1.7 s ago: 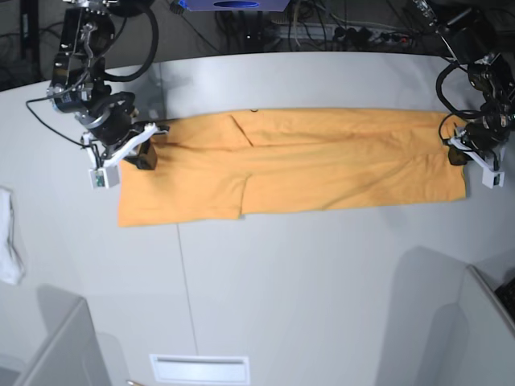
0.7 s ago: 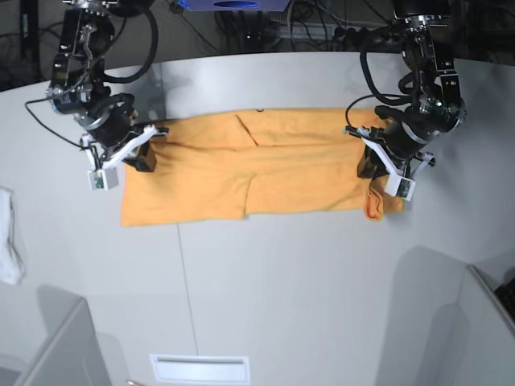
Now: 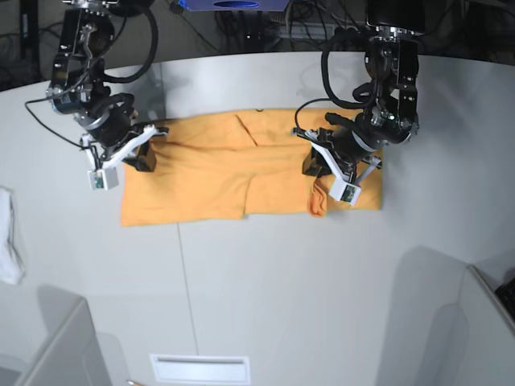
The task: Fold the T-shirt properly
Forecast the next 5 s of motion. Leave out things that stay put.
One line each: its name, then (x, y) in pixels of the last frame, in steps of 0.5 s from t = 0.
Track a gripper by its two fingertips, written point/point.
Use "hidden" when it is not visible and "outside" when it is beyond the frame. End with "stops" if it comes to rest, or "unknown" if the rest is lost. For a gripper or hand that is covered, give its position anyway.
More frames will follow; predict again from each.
robot's left gripper: (306, 173)/(304, 172) (307, 173)/(304, 172) (307, 173)/(292, 166) (261, 161)/(233, 140) (326, 167)/(326, 167) (334, 124)/(334, 124) (408, 142)/(408, 142) (482, 116)/(482, 116) (451, 144)/(450, 144) (394, 156)/(394, 156) (350, 155)/(350, 155)
robot's right gripper: (148, 175)/(148, 175) (151, 175)/(151, 175) (151, 175)/(151, 175) (151, 175)/(151, 175) (151, 175)/(151, 175) (127, 192)/(127, 192) (101, 205)/(86, 189) (126, 187)/(109, 174) (162, 177)/(145, 167) (154, 175)/(153, 174) (138, 193)/(136, 193)

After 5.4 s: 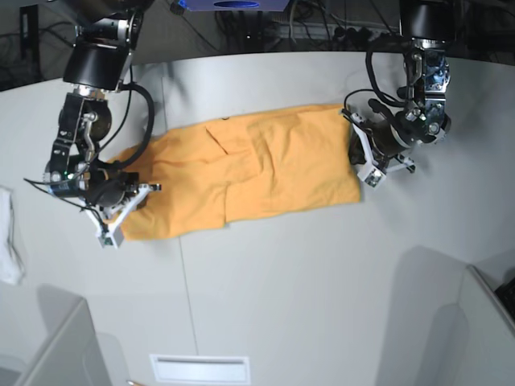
orange T-shirt: (241, 170) (262, 171) (273, 169) (287, 168) (295, 168) (296, 167) stops
robot's left gripper: (345, 159)/(345, 159) (349, 154)/(349, 154) (349, 154)/(349, 154) (349, 160)/(348, 160) (348, 159)/(348, 159) (350, 153)/(350, 153) (411, 137)/(411, 137) (468, 141)/(468, 141) (470, 142)/(470, 142) (513, 132)/(512, 132) (511, 132)/(511, 132)
robot's right gripper: (141, 207)/(139, 207) (196, 218)/(193, 218) (243, 203)/(240, 203) (291, 195)/(289, 196) (310, 189)/(307, 190) (320, 171)/(318, 172) (334, 166)/(306, 178) (353, 165)/(322, 176) (408, 176)/(380, 197) (288, 202)/(287, 202) (303, 166)/(302, 166)

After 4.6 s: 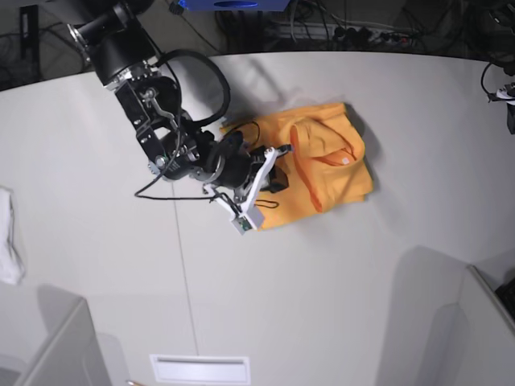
robot's right gripper: (285, 193)/(285, 193) (310, 168)/(310, 168) (304, 163)/(303, 163) (319, 168)/(318, 168) (371, 197)/(370, 197) (327, 185)/(326, 185) (294, 170)/(294, 170) (321, 151)/(321, 151) (368, 120)/(368, 120) (322, 159)/(322, 159) (363, 106)/(363, 107)

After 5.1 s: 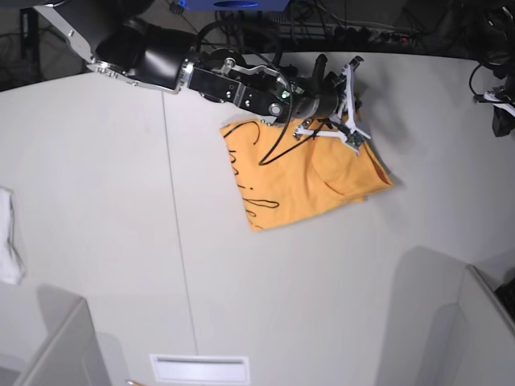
orange T-shirt: (305, 162) (305, 162) (305, 162) (305, 162) (306, 161) (298, 155) (278, 141) (266, 130) (251, 142) (242, 146) (243, 147)
robot's left gripper: (496, 135)/(496, 135) (429, 143)/(429, 143) (423, 131)/(402, 131) (389, 135)/(364, 141) (356, 148)/(343, 155) (337, 146)/(334, 146) (318, 152)/(315, 149) (308, 172)/(307, 167) (267, 185)/(266, 180) (250, 185)/(251, 179) (238, 216)/(242, 181)
robot's right gripper: (361, 106)/(361, 106) (303, 155)/(303, 155) (260, 158)/(260, 158) (261, 152)/(261, 152) (267, 143)/(267, 144) (236, 153)/(236, 153) (158, 158)/(158, 158) (122, 145)/(122, 145) (121, 135)/(121, 135) stops

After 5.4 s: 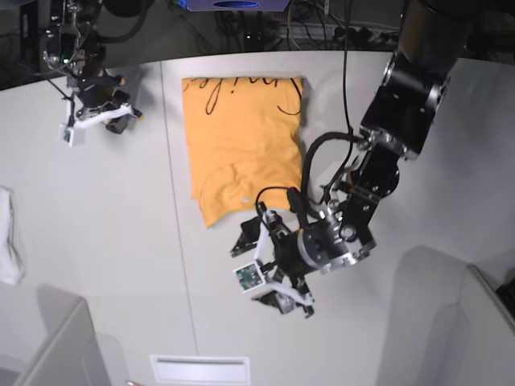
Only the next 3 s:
robot's left gripper: (253, 298)/(235, 256) (315, 198)/(315, 198) (360, 116)/(359, 115) (347, 9)/(346, 9) outside outside (328, 5)/(328, 5)
robot's right gripper: (117, 134)/(117, 134) (116, 153)/(116, 153) (122, 115)/(121, 115) (143, 27)/(142, 27) outside (167, 9)/(167, 9) (186, 3)/(186, 3)

